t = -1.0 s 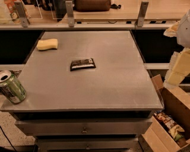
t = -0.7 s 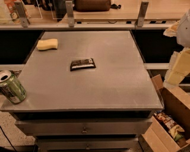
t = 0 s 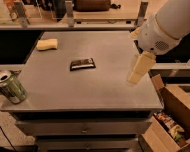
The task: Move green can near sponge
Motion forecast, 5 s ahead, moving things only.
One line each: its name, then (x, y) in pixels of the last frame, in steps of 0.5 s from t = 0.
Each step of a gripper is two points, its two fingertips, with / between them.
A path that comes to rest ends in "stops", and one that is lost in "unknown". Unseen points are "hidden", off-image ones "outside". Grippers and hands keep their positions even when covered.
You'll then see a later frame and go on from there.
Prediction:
robot gripper with yellow fingers: (128, 84)/(129, 37) (103, 83)/(105, 36) (88, 82)/(91, 34) (65, 81)/(69, 32) (42, 83)/(44, 32) (42, 90)/(47, 43) (39, 99)/(47, 56) (35, 103)/(45, 60) (33, 103)/(43, 61) (22, 107)/(36, 65) (12, 110)/(29, 69)

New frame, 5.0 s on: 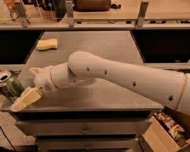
green soda can: (12, 87) (12, 87) (12, 85) (13, 84) (14, 79) (17, 70) (25, 58) (36, 48) (47, 44) (55, 41) (59, 40)
robot gripper with yellow fingers: (12, 110)/(29, 69) (8, 104)/(20, 75) (7, 97)/(14, 78) (7, 95)/(15, 77) (9, 91)/(17, 73) (14, 81)/(21, 65) (22, 68)/(29, 53) (33, 58)/(39, 44) (44, 52)/(50, 41) (51, 49)/(57, 39) (55, 47)/(61, 38)

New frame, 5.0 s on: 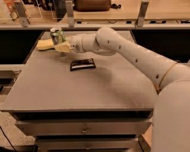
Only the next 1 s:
robot gripper with yellow fingers: (55, 47)/(61, 38) (55, 49)/(62, 39) (52, 53)/(63, 39)

